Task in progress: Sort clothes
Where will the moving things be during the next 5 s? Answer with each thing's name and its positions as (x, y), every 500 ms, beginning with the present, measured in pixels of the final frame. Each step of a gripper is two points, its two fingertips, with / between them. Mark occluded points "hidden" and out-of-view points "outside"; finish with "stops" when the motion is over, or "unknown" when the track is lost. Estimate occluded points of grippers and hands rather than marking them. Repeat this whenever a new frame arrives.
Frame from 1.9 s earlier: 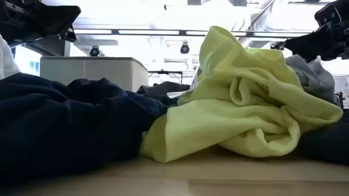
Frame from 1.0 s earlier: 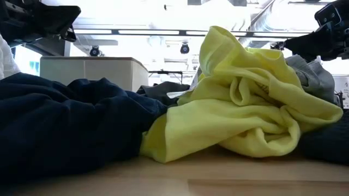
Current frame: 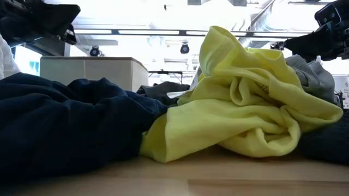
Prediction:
patterned light grey cloth: hidden hidden hidden hidden hidden hidden hidden hidden hidden (81, 20) (96, 57)
robot's left gripper: (79, 8)/(79, 8) outside outside (148, 10)/(148, 10) (107, 71)/(107, 70) (96, 100)/(107, 95) (84, 137)/(90, 139) (112, 54)/(112, 54) outside outside (107, 48)/(107, 48)

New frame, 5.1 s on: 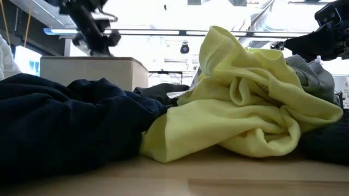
white garment: hidden hidden hidden hidden hidden hidden hidden hidden hidden (122, 50) (136, 38)
robot's left gripper: (110, 58)/(110, 58) (111, 103)/(111, 103) (111, 87)/(118, 86) (129, 8)/(134, 2) (133, 1)/outside (58, 65)/(61, 66) (40, 105)/(55, 110) (48, 126)/(51, 128) (91, 85)/(91, 85) (131, 30)/(131, 30) outside

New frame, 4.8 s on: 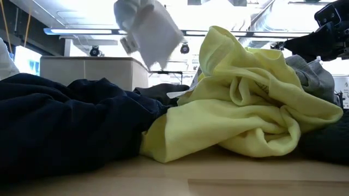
white garment: (148, 30) (118, 50) (94, 66) hidden hidden hidden hidden hidden hidden hidden hidden
grey garment: (297, 86) (297, 86) (297, 86) (297, 86) (297, 86) (297, 86) (297, 86) (296, 86) (294, 85) (251, 80) (210, 47)
grey striped shorts: (165, 101) (165, 101) (165, 101) (165, 101) (165, 101) (165, 101) (165, 101) (165, 101) (165, 101) (165, 100) (167, 90)
robot's left gripper: outside (131, 18)/(131, 18) (101, 73)/(102, 73) (103, 70)/(111, 71) (131, 21)/(138, 17) (147, 1)/outside (137, 28)/(147, 28) (130, 31)/(141, 31) (130, 32)/(141, 32) (147, 27)/(157, 25) outside
robot's right gripper: (284, 46)/(284, 46) (284, 46)/(284, 46) (283, 46)/(283, 46) (284, 46)/(284, 46) (284, 46)/(284, 46) (284, 46)/(284, 46) (287, 9)/(287, 9) (276, 56)/(272, 63) (284, 119)/(278, 120) (235, 71)/(235, 71) (206, 10)/(206, 10)

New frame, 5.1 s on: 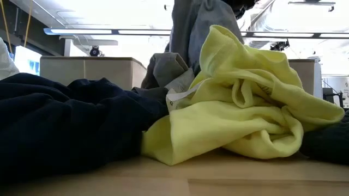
grey garment: (204, 41) (212, 42) (223, 40) (192, 36) (143, 37) (113, 38) hidden hidden hidden hidden hidden
black garment: (326, 138) (326, 138) (326, 138) (326, 138) (326, 138) (326, 138) (326, 138) (326, 138) (326, 138) (322, 138) (316, 137)
yellow shirt: (242, 106) (242, 106) (242, 106) (242, 106) (242, 106) (242, 106) (242, 106) (242, 106) (242, 106) (237, 105) (230, 105)
grey striped shorts: (167, 88) (168, 88) (168, 88) (160, 92) stops
robot's left gripper: outside (210, 32)/(219, 20) (226, 39)/(233, 31) (190, 11)/(190, 11) outside (115, 54)/(115, 54) (113, 92)/(119, 94) (102, 58)/(112, 59) (118, 13)/(126, 6) (131, 29)/(137, 20) (129, 28)/(135, 18)
robot's right gripper: (206, 9)/(206, 10) outside outside outside/(244, 7) (259, 22)/(257, 30) (264, 35)/(261, 42) (273, 29)/(267, 38) outside outside outside outside

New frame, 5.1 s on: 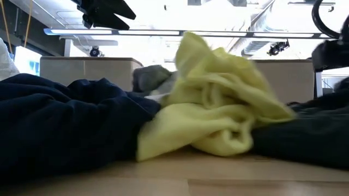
black garment: (306, 134) (306, 91) (268, 4) (276, 19) (236, 66) hidden hidden hidden hidden hidden hidden
yellow shirt: (212, 104) (200, 105) (214, 106) (214, 106) (214, 106) (214, 106) (214, 106) (214, 106) (214, 106) (215, 110) (220, 103)
grey striped shorts: (155, 93) (140, 96) (138, 98) (138, 98) (138, 98) (138, 98) (138, 98) (138, 98) (138, 98) (139, 98) (141, 99)
robot's left gripper: (129, 27)/(135, 17) (130, 26)/(135, 16) (129, 26)/(135, 16) (130, 25)/(136, 15) (131, 23)/(136, 14) (131, 23)/(136, 13) (131, 24)/(136, 13) (131, 24)/(136, 13) (130, 23)/(137, 12) (135, 17)/(142, 5) (159, 16)/(166, 5)
robot's right gripper: outside (321, 70)/(320, 70) outside (275, 0)/outside (247, 73)/(248, 72) (258, 113)/(260, 112) (257, 88)/(263, 86) (247, 31)/(250, 35) outside/(229, 12) (212, 44)/(196, 56) (216, 139)/(205, 132)

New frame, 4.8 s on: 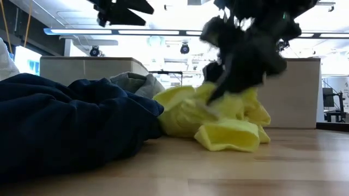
yellow shirt: (215, 115) (227, 85) (239, 54) (250, 31) (260, 37) (269, 43) (243, 38) (165, 19) hidden hidden hidden
grey striped shorts: (140, 99) (143, 100) (145, 101) stops
robot's left gripper: (146, 22)/(153, 11) (166, 3)/outside outside outside outside (259, 12)/(260, 11) outside outside (119, 49)/(119, 49) (103, 103)/(103, 103) (101, 73)/(108, 73)
robot's right gripper: (209, 112)/(197, 109) (218, 116)/(216, 116) outside outside outside outside outside outside/(269, 3) outside/(267, 19) stops

